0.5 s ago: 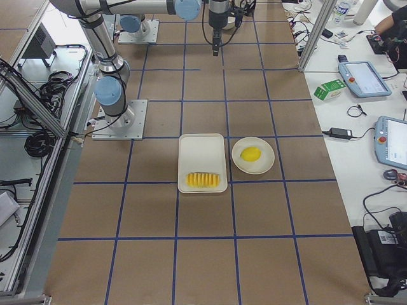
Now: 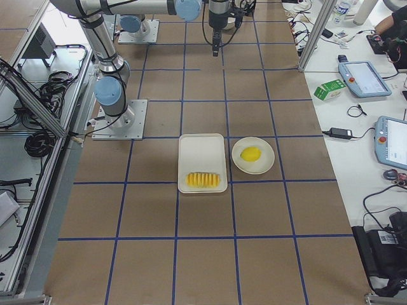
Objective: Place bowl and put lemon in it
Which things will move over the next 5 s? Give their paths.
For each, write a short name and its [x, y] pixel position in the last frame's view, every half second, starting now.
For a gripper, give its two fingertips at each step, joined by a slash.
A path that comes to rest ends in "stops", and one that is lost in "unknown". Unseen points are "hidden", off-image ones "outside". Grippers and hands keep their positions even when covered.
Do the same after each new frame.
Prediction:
yellow lemon: [251, 154] [251, 154] [251, 154] [251, 154] [251, 154] [251, 154] [251, 154] [250, 153] [249, 139] [247, 123] [244, 101]
white bowl: [226, 20] [226, 20] [226, 20] [226, 20] [226, 20] [226, 20] [226, 20] [227, 17] [227, 28] [228, 42] [226, 51]
right gripper (near arm): [216, 57]/[216, 51] [220, 67]/[221, 60] [225, 79]/[226, 72] [242, 117]/[242, 109] [252, 143]/[250, 133] [252, 153]/[250, 142] [252, 164]/[250, 150] [247, 162]/[250, 149] [245, 148]/[248, 136] [242, 132]/[247, 121] [238, 110]/[243, 99]
left gripper (far arm): outside outside outside outside [226, 15]/[226, 11] [226, 16]/[226, 13] [226, 17]/[226, 14] [226, 13]/[226, 11] [226, 24]/[226, 22] [226, 38]/[226, 35] [225, 46]/[225, 44]

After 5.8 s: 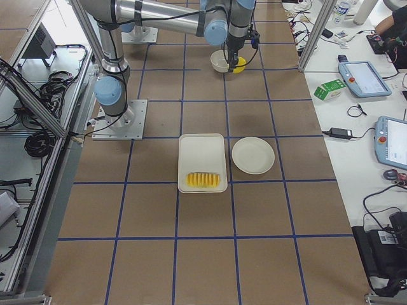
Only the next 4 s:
yellow lemon: [237, 65] [233, 59] [229, 54] [226, 54] [225, 58] [223, 62] stops
right gripper (near arm): [231, 71]/[235, 62] [227, 65]/[231, 57] [223, 60]/[227, 52] [220, 58]/[224, 50] [220, 59]/[223, 52] [220, 60]/[223, 53] [221, 58]/[223, 51] [222, 57]/[223, 50] [220, 60]/[221, 54]
left gripper (far arm): [223, 56]/[223, 53] [223, 49]/[223, 46] [224, 43]/[224, 38] [225, 39]/[225, 34] stops

